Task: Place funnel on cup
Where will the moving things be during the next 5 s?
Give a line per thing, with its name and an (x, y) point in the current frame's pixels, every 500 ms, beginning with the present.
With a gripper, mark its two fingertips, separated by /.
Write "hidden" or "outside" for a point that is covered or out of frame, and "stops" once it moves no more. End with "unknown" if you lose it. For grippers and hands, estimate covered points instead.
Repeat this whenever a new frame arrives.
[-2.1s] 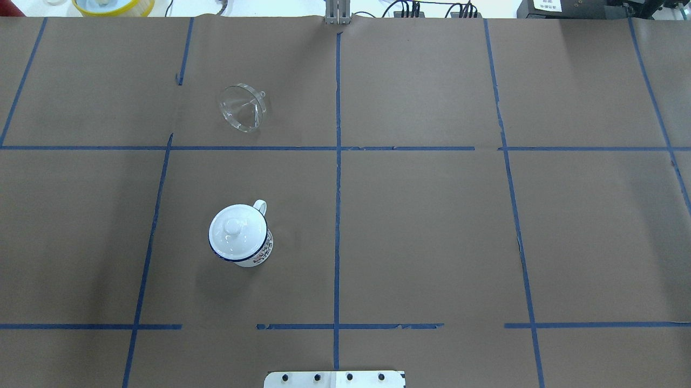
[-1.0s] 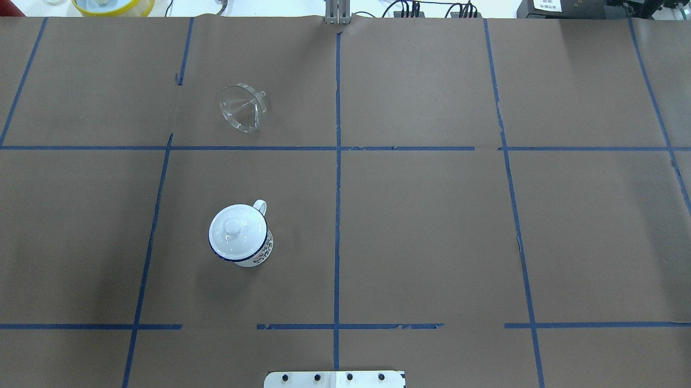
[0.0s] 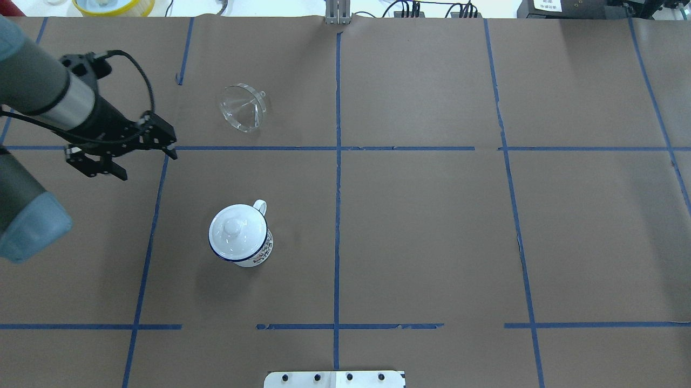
white round lid with knob: (238, 232) (238, 232) (238, 232) (238, 232) (217, 223) (190, 212) (164, 200) (166, 222) (172, 246) (173, 251) (174, 255)
robot's left gripper: (165, 195)/(211, 174) (206, 233)/(250, 212) (217, 239)/(252, 222) (227, 235)/(245, 226) (220, 218)/(237, 209) (174, 177)/(192, 167) (147, 197)/(164, 190) (156, 226)/(172, 219) (160, 248)/(176, 241) (161, 256)/(178, 249) (148, 259)/(185, 242)

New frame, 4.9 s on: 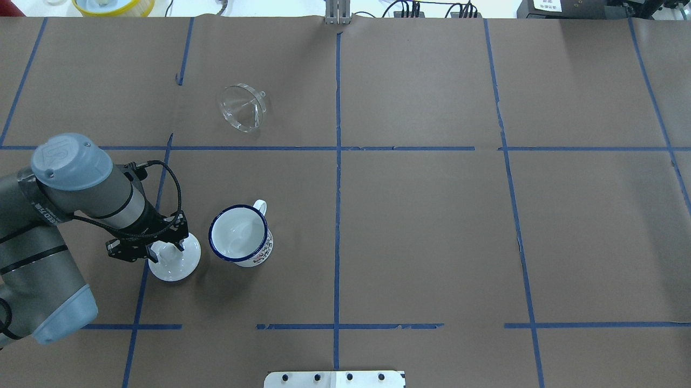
clear glass funnel: (243, 107) (243, 107) (243, 107) (243, 107) (243, 107) (243, 107) (243, 107) (241, 104) (243, 103) (245, 91) (238, 101)
robot's left gripper: (154, 259)/(182, 247) (145, 222)/(186, 201) (164, 155)/(196, 126) (194, 107)/(206, 68) (213, 90)/(218, 50) (229, 97)/(234, 59) (233, 97)/(238, 60) (239, 86)/(241, 72) (242, 81)/(242, 78) (245, 66)/(245, 64) (244, 74)/(245, 73)

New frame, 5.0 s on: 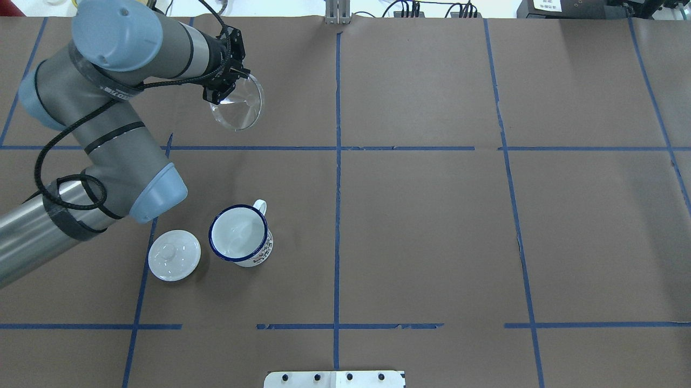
clear glass funnel: (238, 101) (230, 150) (223, 199) (230, 220) (234, 226) stops
robot's left gripper: (244, 75)/(245, 73) (230, 125)/(231, 123) (241, 172)/(242, 171) (248, 198)/(250, 197) (247, 202)/(249, 201) (249, 209)/(252, 206) (238, 215)/(260, 196) (183, 181)/(231, 161) (91, 129)/(144, 118) outside outside

